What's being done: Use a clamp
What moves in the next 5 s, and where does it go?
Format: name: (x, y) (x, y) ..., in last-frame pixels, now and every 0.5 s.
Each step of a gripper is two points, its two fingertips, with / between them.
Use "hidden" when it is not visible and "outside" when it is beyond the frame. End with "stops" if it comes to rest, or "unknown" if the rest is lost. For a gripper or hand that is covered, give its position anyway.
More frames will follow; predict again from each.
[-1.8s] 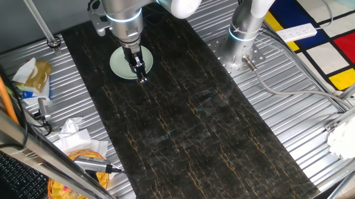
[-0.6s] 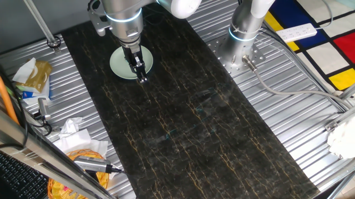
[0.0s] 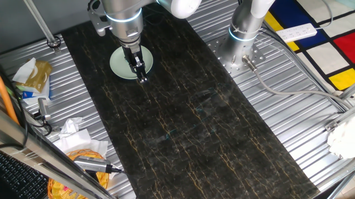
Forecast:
gripper: (142, 80)/(132, 62) (142, 80)/(132, 62) (142, 80)/(132, 64) (140, 76)/(135, 70) (137, 74)/(137, 73) stops

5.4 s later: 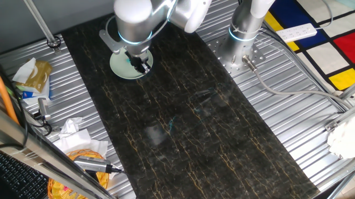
gripper: (139, 70)/(139, 70) (139, 63)/(139, 63) (135, 60)/(135, 60) (134, 62)/(134, 62) (134, 62)/(134, 62) (134, 62)/(134, 62) (135, 62)/(135, 62) (135, 62)/(135, 62) (135, 62)/(135, 62) (137, 61)/(137, 61) (137, 59)/(137, 59)

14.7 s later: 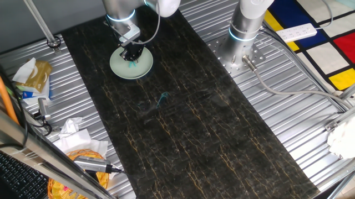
gripper: (136, 63)/(136, 63) (137, 64)/(137, 64) (137, 64)/(137, 64) (136, 65)/(136, 65) (136, 64)/(136, 64) (136, 64)/(136, 64) (135, 65)/(128, 65) (135, 66)/(119, 65) stops

